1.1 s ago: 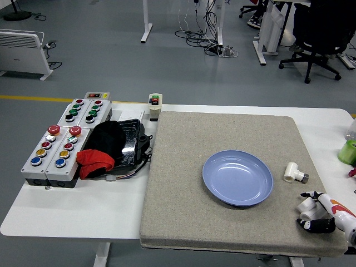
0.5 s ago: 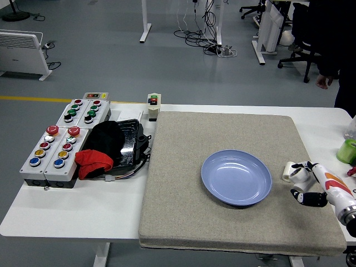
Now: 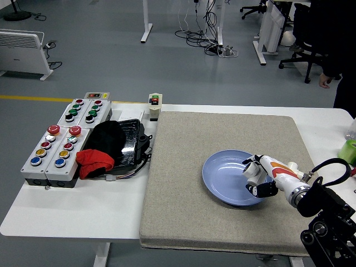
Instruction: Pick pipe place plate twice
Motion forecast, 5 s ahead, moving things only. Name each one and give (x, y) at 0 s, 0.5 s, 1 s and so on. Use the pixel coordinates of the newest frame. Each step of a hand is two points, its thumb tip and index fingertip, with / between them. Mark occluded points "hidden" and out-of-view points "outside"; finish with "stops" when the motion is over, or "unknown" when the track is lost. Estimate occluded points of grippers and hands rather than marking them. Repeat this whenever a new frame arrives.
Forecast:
white plastic pipe tee: (255, 174) (231, 168) (223, 166) stops
white pipe fitting with metal end: (295, 174) (295, 174) (295, 174) (295, 174) (294, 171) (285, 159) (254, 170) (245, 180) stops
white and black robot hand: (246, 186)/(243, 163) (242, 181)/(249, 144) (275, 161)/(285, 129) (280, 177)/(284, 152) (283, 175)/(284, 158) (274, 162)/(275, 148) (251, 172)/(248, 145) (260, 150)/(266, 116) outside outside outside
human hand: (329, 87)/(323, 87) (348, 84)/(342, 83) (354, 83)/(349, 81) (351, 79)/(346, 78) (351, 81)/(345, 79) (354, 84)/(348, 83) (355, 85)/(352, 84) outside outside (343, 98)/(337, 100) (298, 95)/(292, 96)

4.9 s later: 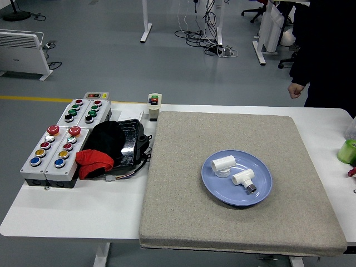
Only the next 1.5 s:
white plastic pipe tee: (223, 166) (223, 166) (223, 166) (235, 169)
human hand: (299, 96)/(294, 97) (291, 92)/(285, 92) (266, 97)/(263, 102) (256, 172)/(247, 186)

